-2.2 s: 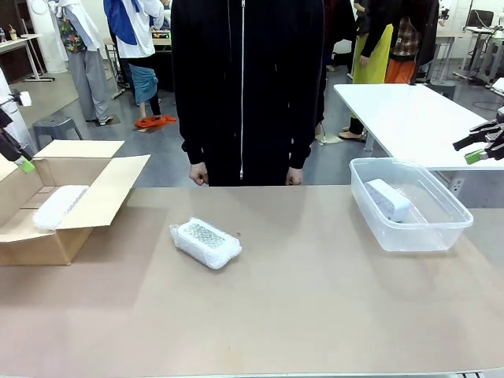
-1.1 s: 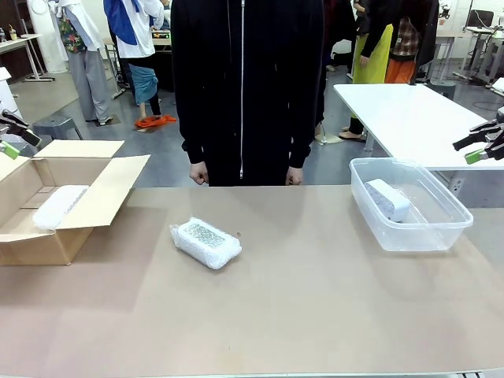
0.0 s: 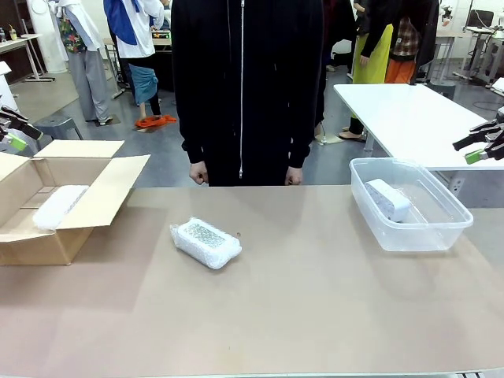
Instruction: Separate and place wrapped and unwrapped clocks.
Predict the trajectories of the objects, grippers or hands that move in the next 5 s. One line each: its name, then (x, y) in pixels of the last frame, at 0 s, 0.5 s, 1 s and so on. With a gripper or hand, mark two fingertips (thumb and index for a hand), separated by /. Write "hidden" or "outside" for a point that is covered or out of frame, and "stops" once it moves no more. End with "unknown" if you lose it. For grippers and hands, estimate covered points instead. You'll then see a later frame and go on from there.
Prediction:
hand on the left: (207, 183)/(201, 183) (201, 162)/(194, 165) (222, 115)/(212, 118) (233, 162)/(211, 184) (233, 160)/(209, 181) (234, 158)/(209, 179) (229, 155)/(206, 177) stops
hand on the right: (287, 184)/(292, 186) (286, 184)/(291, 186) (289, 184)/(294, 186) (297, 183)/(301, 185) (301, 182)/(305, 184) (300, 183)/(305, 184) (290, 183)/(296, 185) stops
robot's left gripper: (24, 148)/(40, 137) (24, 148)/(40, 137) (24, 148)/(40, 137) (24, 148)/(40, 137) (24, 148)/(40, 137) (24, 148)/(40, 137) (24, 148)/(40, 137) (28, 137)/(37, 123) (54, 137)/(58, 116) (68, 150)/(81, 127) (92, 161)/(113, 142)

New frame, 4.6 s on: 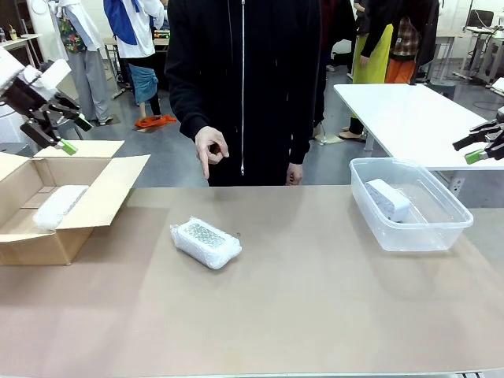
robot's left gripper: (72, 152)/(87, 129) (97, 163)/(118, 145) (117, 176)/(140, 162) (142, 181)/(164, 164) (160, 193)/(183, 176) (183, 206)/(204, 188) (185, 225)/(205, 207) (185, 234)/(205, 215) stops

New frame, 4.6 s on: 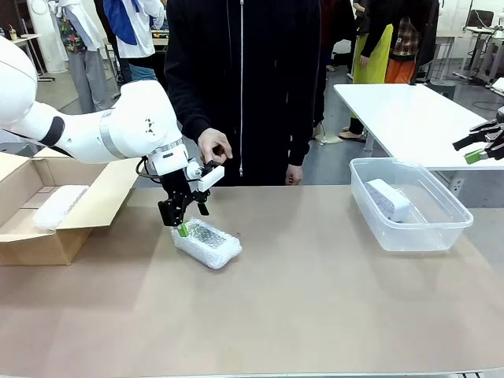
bubble-wrapped clock: (206, 243) (206, 243) (206, 243) (206, 243) (206, 243) (206, 243) (207, 243) (207, 242) (206, 238) (204, 221) (203, 204)
hand on the left: (232, 157)/(212, 179) (232, 157)/(212, 179) (232, 157)/(212, 179) (232, 157)/(213, 179) (231, 157)/(213, 179) (231, 156)/(213, 180) (231, 156)/(213, 180) (230, 156)/(212, 179) (227, 157)/(209, 179) (218, 165)/(205, 178) (208, 173)/(201, 177)
robot's left gripper: (184, 235)/(205, 215) (184, 235)/(204, 216) (185, 236)/(205, 216) (187, 241)/(208, 221) (188, 244)/(209, 224) (188, 250)/(210, 230) (190, 252)/(209, 234) (195, 248)/(205, 240) (194, 245)/(200, 238) (194, 226)/(202, 215) (195, 206)/(197, 203)

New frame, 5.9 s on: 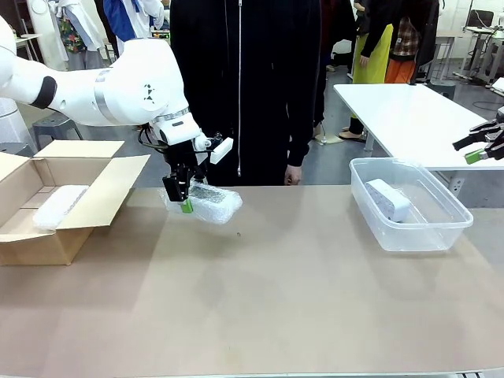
bubble-wrapped clock: (202, 202) (202, 202) (202, 202) (202, 200) (194, 186) (167, 153) (125, 137) (82, 146) (53, 164) (55, 175) (58, 179)
robot's left gripper: (188, 211)/(201, 194) (188, 211)/(201, 194) (188, 211)/(201, 194) (188, 211)/(201, 194) (185, 196)/(195, 178) (168, 163)/(168, 146) (125, 148)/(116, 133) (75, 151)/(59, 141) (59, 179)/(42, 173) (62, 182)/(44, 178) (66, 186)/(44, 183)

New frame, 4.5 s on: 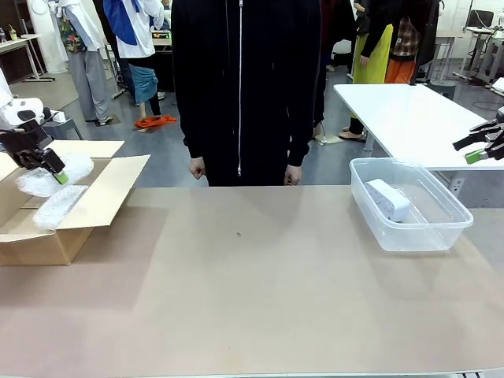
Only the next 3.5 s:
bubble-wrapped clock: (55, 175) (58, 179) (59, 185) stops
robot's left gripper: (62, 182)/(44, 178) (66, 186)/(44, 183) (67, 185)/(44, 181) (64, 178)/(41, 175) (52, 163)/(27, 156) stops

